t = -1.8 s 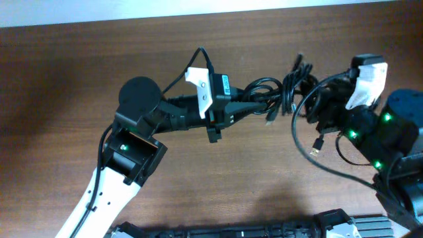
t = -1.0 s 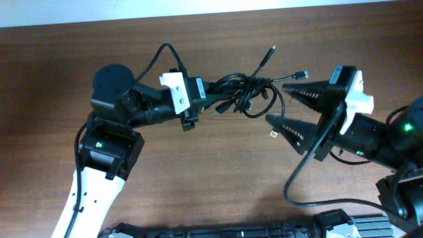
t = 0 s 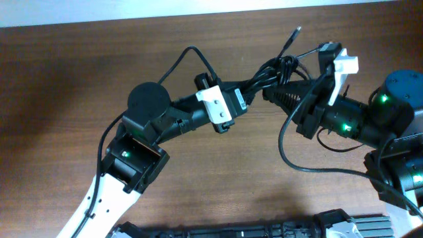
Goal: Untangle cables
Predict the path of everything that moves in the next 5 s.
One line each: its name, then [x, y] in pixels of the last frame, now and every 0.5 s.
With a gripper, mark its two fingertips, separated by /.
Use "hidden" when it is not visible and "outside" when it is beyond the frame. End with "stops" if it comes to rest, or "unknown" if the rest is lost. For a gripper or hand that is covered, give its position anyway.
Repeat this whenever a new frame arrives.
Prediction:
loosely looped black cable: [272, 71] [250, 58] [159, 13] [218, 58] [242, 84] [246, 91] [254, 95] [247, 87] [231, 74] [243, 72] [258, 71]
tightly coiled black USB cable: [287, 73] [276, 86] [180, 28] [230, 81] [247, 109] [248, 118] [264, 126] [258, 119] [241, 106] [257, 101] [278, 101]
robot's left gripper: [260, 83]/[260, 86] [230, 58]/[232, 59] [149, 28]/[151, 29] [212, 63]/[213, 65] [232, 88]/[232, 90] [236, 91]/[237, 93] [242, 95]/[242, 97] [234, 88]/[235, 89] [218, 81]/[219, 82] [230, 68]/[231, 69] [249, 75]/[250, 77]
robot's right gripper: [269, 88]/[270, 87] [291, 91]/[291, 91] [320, 92]/[331, 92] [275, 89]/[309, 76] [266, 96]/[296, 77] [265, 119]/[288, 121] [281, 127]/[310, 131] [282, 119]/[311, 124] [267, 108]/[292, 103] [263, 113]/[285, 101] [273, 106]/[273, 105]

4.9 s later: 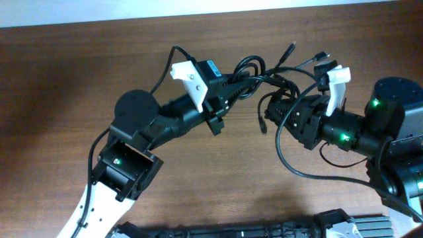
loosely looped black cable: [260, 73] [242, 68] [226, 68] [237, 82] [266, 111] [267, 118] [269, 110] [271, 102] stops
tightly coiled black USB cable: [279, 100] [273, 103] [249, 93] [247, 104] [270, 139] [273, 146] [268, 140] [264, 134] [264, 133] stops
robot's left gripper: [250, 77]/[251, 78] [224, 65]/[226, 66] [204, 88]/[206, 89] [233, 84]/[234, 86] [255, 116]/[256, 118] [261, 125]/[261, 127] [244, 77]/[259, 109] [229, 72]/[254, 93] [244, 83]/[257, 94] [254, 86]/[254, 86] [233, 66]/[235, 68]
robot's right gripper: [270, 107]/[275, 104] [266, 108]/[266, 107] [265, 103]/[271, 91] [276, 98]/[296, 84] [267, 123]/[283, 93] [265, 130]/[269, 117] [274, 107]/[274, 107] [279, 90]/[279, 90] [271, 98]/[272, 98] [271, 99]/[271, 99] [273, 95]/[273, 95]

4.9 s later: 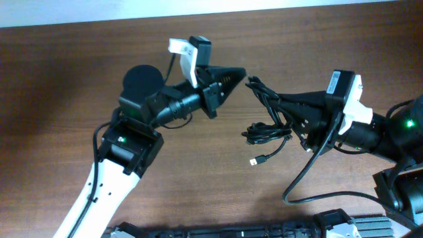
loosely looped black cable: [271, 102] [270, 105] [265, 113] [264, 108] [263, 111] [263, 110] [258, 105] [251, 102] [247, 97] [253, 90] [255, 84]
tightly coiled black USB cable: [266, 135] [266, 136] [263, 146] [263, 142] [265, 147] [265, 146] [259, 139] [251, 130] [244, 121] [247, 121] [247, 117]
robot's left gripper: [243, 72]/[243, 72] [231, 96]/[222, 140] [237, 81]/[235, 123] [248, 97]/[246, 123] [248, 96]/[246, 125] [241, 100]/[241, 108] [239, 105]/[239, 105] [213, 80]/[213, 80] [234, 97]/[234, 97] [227, 86]/[227, 86] [236, 85]/[236, 85]
robot's right gripper: [271, 99]/[271, 98] [274, 101]/[274, 100] [271, 111]/[271, 111] [268, 106]/[268, 106] [269, 107]/[269, 106] [269, 106]/[269, 106] [269, 103]/[269, 103] [267, 96]/[268, 95] [264, 113]/[276, 84] [275, 79]/[275, 79] [302, 89]/[303, 89]

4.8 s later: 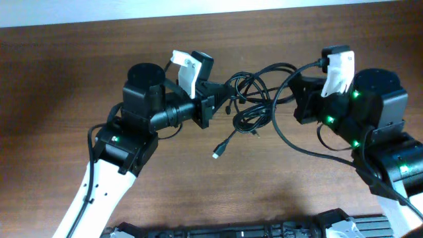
loosely looped black cable: [256, 85] [252, 81] [249, 79] [252, 95] [256, 98] [252, 81] [252, 71] [229, 67] [249, 87] [250, 92] [254, 86]
tightly coiled black USB cable: [249, 120] [244, 112] [241, 105] [248, 121] [255, 122] [247, 113] [238, 106] [233, 98] [252, 117] [251, 122] [250, 120]
robot's left gripper: [231, 89]/[231, 89] [226, 75]/[226, 75] [225, 81]/[225, 81] [232, 93]/[232, 93] [242, 95]/[242, 95] [222, 84]/[222, 84] [217, 81]/[217, 81] [207, 76]/[207, 76] [235, 94]/[235, 94] [235, 91]/[235, 91] [225, 94]/[225, 94]
robot's right gripper: [296, 80]/[297, 80] [313, 98]/[327, 99] [273, 117]/[290, 87] [267, 116]/[281, 72] [273, 95]/[273, 94] [293, 68]/[293, 68] [308, 78]/[308, 78] [290, 80]/[324, 84] [270, 115]/[286, 85] [276, 104]/[276, 104] [293, 64]/[294, 64]

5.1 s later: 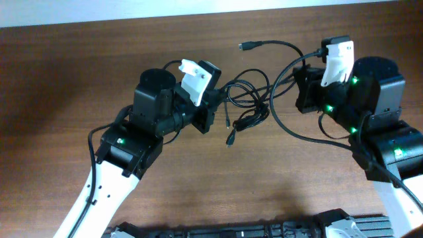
loosely looped black cable: [254, 85] [241, 67] [241, 70] [246, 79] [253, 79] [254, 77] [249, 60] [245, 66] [242, 87] [238, 108] [237, 110]
tightly coiled black USB cable: [250, 119] [238, 99] [241, 105] [252, 112] [259, 106] [254, 99] [255, 85] [260, 89] [267, 97] [274, 104] [268, 100]
robot's left gripper: [224, 93]/[224, 93] [218, 80]/[218, 80] [223, 83]/[223, 83] [231, 90]/[231, 90] [224, 95]/[224, 95] [227, 85]/[227, 85] [225, 70]/[225, 70] [230, 75]/[230, 75] [231, 79]/[231, 79] [180, 79]/[214, 75] [234, 87]/[253, 120]
robot's right gripper: [297, 70]/[298, 70] [290, 107]/[327, 108] [249, 91]/[269, 79] [257, 71]/[258, 71] [333, 57]/[333, 57] [311, 78]/[330, 89] [275, 102]/[290, 99] [254, 92]/[270, 89] [266, 88]/[266, 88] [274, 103]/[274, 103] [274, 98]/[274, 98]

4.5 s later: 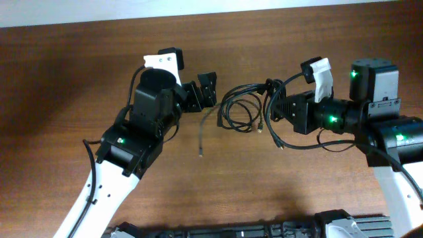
loosely looped black cable: [238, 108] [237, 110] [235, 111] [237, 112] [241, 114] [245, 116] [242, 115] [228, 115] [225, 114] [241, 115] [258, 115]
tightly coiled black USB cable: [274, 104] [268, 100] [263, 95] [258, 83] [253, 68] [253, 60] [257, 69] [253, 79] [251, 78] [263, 78] [275, 78]
robot's left gripper: [180, 79]/[214, 75] [234, 87]/[253, 120] [244, 105]/[246, 109] [238, 95]/[238, 95] [233, 70]/[233, 70] [259, 78]/[259, 78] [254, 75]/[254, 75] [243, 76]/[243, 76] [241, 78]/[241, 78] [256, 86]/[256, 86] [271, 115]/[271, 115]
robot's right gripper: [274, 103]/[274, 103] [274, 98]/[274, 98] [263, 97]/[263, 96] [260, 111]/[273, 80] [264, 94]/[279, 68] [268, 84]/[275, 72] [270, 106]/[270, 105] [276, 92]/[276, 92] [265, 104]/[290, 70] [262, 88]/[289, 59] [289, 65]/[329, 49]

